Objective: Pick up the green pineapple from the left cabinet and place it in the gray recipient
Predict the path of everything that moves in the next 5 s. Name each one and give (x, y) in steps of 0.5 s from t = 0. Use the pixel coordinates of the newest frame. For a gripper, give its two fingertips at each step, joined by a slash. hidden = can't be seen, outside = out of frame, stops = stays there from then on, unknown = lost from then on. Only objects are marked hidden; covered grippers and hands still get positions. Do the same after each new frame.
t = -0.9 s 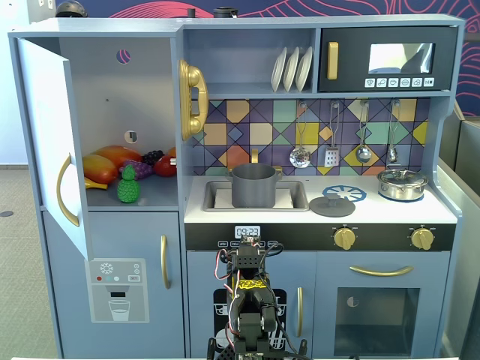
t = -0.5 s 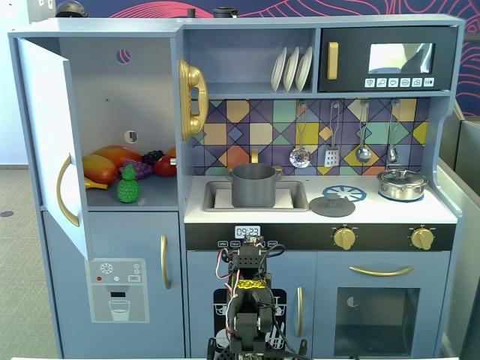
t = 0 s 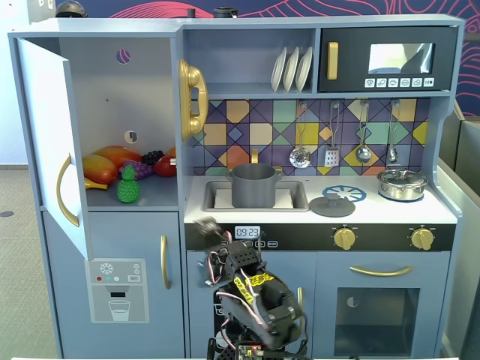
green toy pineapple: (128, 186) (128, 186) (128, 186) (128, 186) (127, 186) (125, 184) (132, 175) (140, 167) (189, 148) (240, 133) (249, 148)
black robot gripper: (198, 263)/(203, 261) (143, 227)/(152, 220) (132, 211)/(151, 202) (121, 197)/(149, 187) (112, 195)/(139, 186) (107, 191)/(133, 185) (116, 185)/(140, 178) (124, 178)/(147, 171) (176, 155)/(198, 151) (227, 135)/(249, 136) (238, 148)/(258, 148)

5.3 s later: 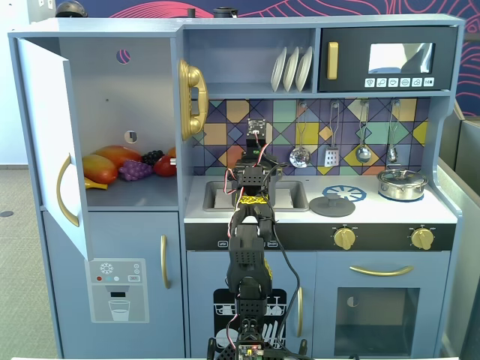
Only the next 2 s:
green toy pineapple: (255, 157) hidden hidden hidden (255, 188)
black robot gripper: (244, 155)/(264, 156) (236, 156)/(265, 157) (239, 186)/(261, 187) (242, 217)/(256, 218) (245, 247)/(251, 247)

